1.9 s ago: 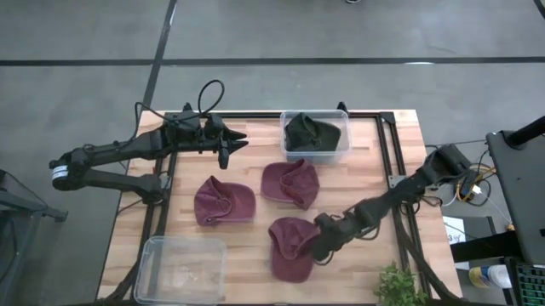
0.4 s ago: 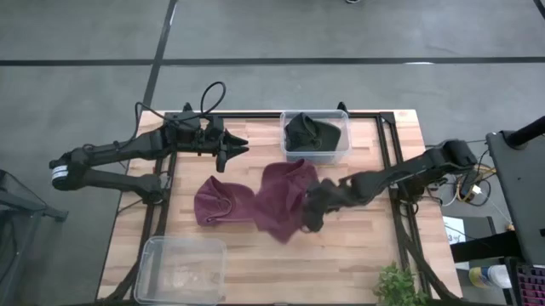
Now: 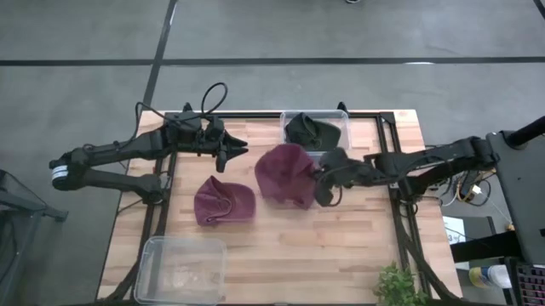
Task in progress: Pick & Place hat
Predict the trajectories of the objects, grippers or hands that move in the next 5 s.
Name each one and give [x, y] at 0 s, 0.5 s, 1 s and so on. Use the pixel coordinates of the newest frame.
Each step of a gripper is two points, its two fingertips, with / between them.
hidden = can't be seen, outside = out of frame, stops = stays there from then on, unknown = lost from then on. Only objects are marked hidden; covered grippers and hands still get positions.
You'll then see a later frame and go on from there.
maroon baseball cap: [285, 173] [292, 129] [294, 110] [287, 110] [280, 111] [276, 108] [254, 107] [227, 108] [235, 110] [237, 112] [234, 115]
robot's left gripper: [246, 144]/[248, 149] [250, 139]/[251, 146] [252, 136]/[253, 143] [257, 136]/[258, 144] [254, 128]/[257, 135] [252, 125]/[252, 125] [244, 120]/[244, 120] [226, 115]/[226, 116] [239, 118]/[238, 119] [236, 122]/[235, 122] [237, 123]/[237, 123]
robot's right gripper: [308, 175]/[308, 174] [312, 139]/[313, 138] [310, 122]/[311, 122] [300, 124]/[301, 123] [297, 125]/[298, 125] [295, 128]/[295, 128] [292, 132]/[297, 124] [290, 143]/[295, 130] [274, 154]/[278, 143] [265, 142]/[269, 134] [264, 144]/[267, 138]

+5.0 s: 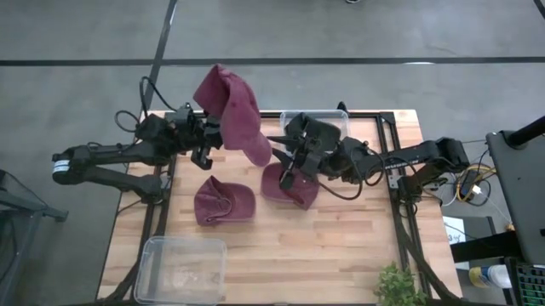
maroon baseball cap: [234, 115] [237, 117] [236, 117] [259, 118] [282, 118] [271, 150] [269, 159] [268, 161] [267, 162] [244, 173] [210, 204]
robot's left gripper: [237, 123]/[237, 123] [243, 125]/[243, 125] [248, 126]/[247, 133] [250, 131]/[252, 138] [246, 128]/[248, 136] [251, 132]/[253, 140] [258, 129]/[260, 136] [259, 136]/[260, 143] [259, 141]/[259, 142] [240, 145]/[240, 146] [212, 177]/[212, 178]
robot's right gripper: [264, 144]/[267, 138] [266, 139]/[267, 137] [274, 128]/[274, 127] [306, 108]/[306, 108] [308, 129]/[308, 129] [293, 156]/[293, 156] [291, 159]/[291, 159] [291, 160]/[291, 160] [291, 160]/[291, 159] [292, 163]/[293, 157] [293, 162]/[295, 153]

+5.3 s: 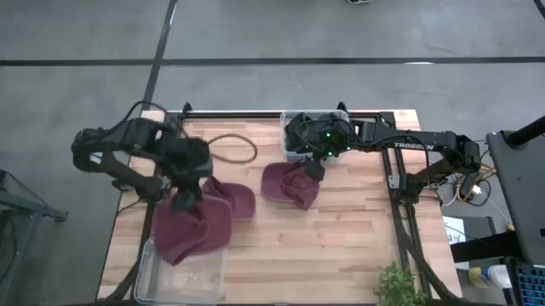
maroon baseball cap: [192, 227] [182, 256] [180, 269] [186, 270] [190, 270] [193, 269] stops
robot's left gripper: [202, 198]/[202, 198] [194, 227]/[194, 227] [194, 239]/[194, 240] [200, 243]/[200, 244] [202, 244]/[203, 250] [202, 244]/[202, 252] [218, 226]/[218, 234] [225, 214]/[224, 222] [226, 211]/[225, 220] [222, 209]/[222, 217] [219, 208]/[219, 217]
robot's right gripper: [294, 164]/[296, 154] [295, 164]/[297, 154] [294, 164]/[296, 154] [294, 164]/[296, 154] [294, 164]/[296, 154] [294, 164]/[296, 154] [294, 173]/[295, 162] [290, 198]/[287, 185] [282, 208]/[279, 196] [260, 217]/[258, 205] [252, 219]/[251, 210]

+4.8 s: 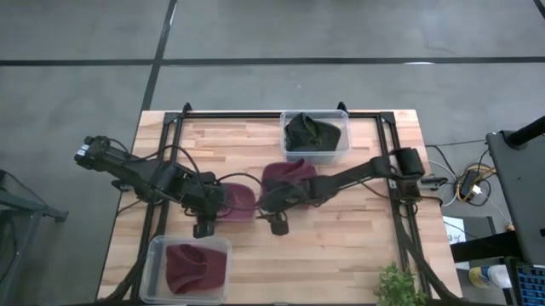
maroon baseball cap: [224, 202] [224, 202] [224, 202] [228, 197] [231, 196] [232, 196] [232, 196] [232, 194] [232, 190] [237, 185] [232, 185]
robot's left gripper: [219, 208]/[219, 217] [218, 208]/[218, 217] [218, 208]/[218, 217] [218, 208]/[218, 216] [218, 208]/[218, 216] [218, 208]/[218, 216] [218, 208]/[218, 217] [218, 208]/[218, 216] [216, 207]/[217, 215] [225, 193]/[225, 202] [228, 169]/[228, 179]
robot's right gripper: [256, 217]/[254, 207] [249, 222]/[247, 213] [248, 222]/[247, 215] [248, 217]/[247, 217] [250, 220]/[250, 219] [248, 222]/[248, 212] [248, 225]/[248, 215] [246, 220]/[246, 212] [250, 208]/[250, 207] [254, 201]/[254, 201] [253, 197]/[253, 197]

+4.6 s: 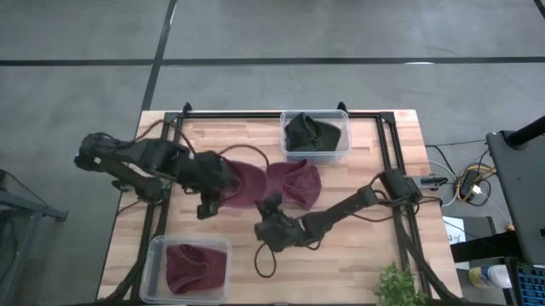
maroon baseball cap: [238, 184] [231, 186] [224, 188] [219, 191] [204, 202] [185, 229] [179, 258] [183, 264] [188, 264] [193, 264] [195, 263]
robot's left gripper: [225, 188]/[225, 197] [228, 165]/[228, 174] [225, 159]/[226, 168] [224, 167]/[224, 168] [210, 171]/[210, 172] [197, 204]/[197, 204] [192, 234]/[192, 234] [197, 243]/[197, 243] [205, 244]/[205, 245] [206, 243]/[206, 248] [203, 238]/[203, 248]
robot's right gripper: [255, 201]/[255, 201] [252, 196]/[252, 196] [248, 198]/[248, 198] [246, 200]/[245, 199] [254, 191]/[254, 187] [280, 165]/[282, 156] [283, 155]/[286, 146] [282, 155]/[285, 146] [282, 155]/[285, 146] [280, 160]/[283, 150] [279, 187]/[279, 177]

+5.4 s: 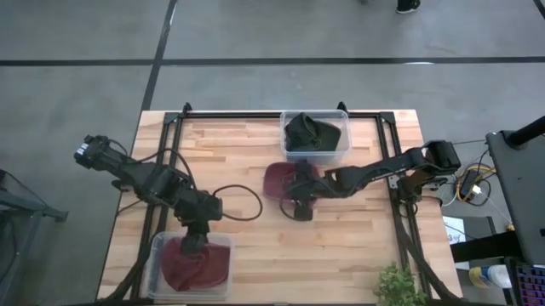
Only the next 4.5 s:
maroon baseball cap: [293, 183] [293, 183] [293, 183] [299, 203] [301, 214] stops
robot's left gripper: [208, 233]/[207, 242] [210, 229]/[209, 238] [210, 229]/[209, 238] [216, 225]/[215, 234] [231, 222]/[230, 231] [252, 197]/[255, 205] [265, 186]/[268, 193] [277, 192]/[279, 199] [282, 197]/[284, 203] [283, 198]/[285, 204]
robot's right gripper: [284, 196]/[285, 187] [286, 206]/[286, 198] [281, 198]/[282, 196] [296, 227]/[296, 227] [298, 238]/[296, 234] [300, 243]/[298, 231] [305, 251]/[303, 235] [309, 255]/[308, 240] stops

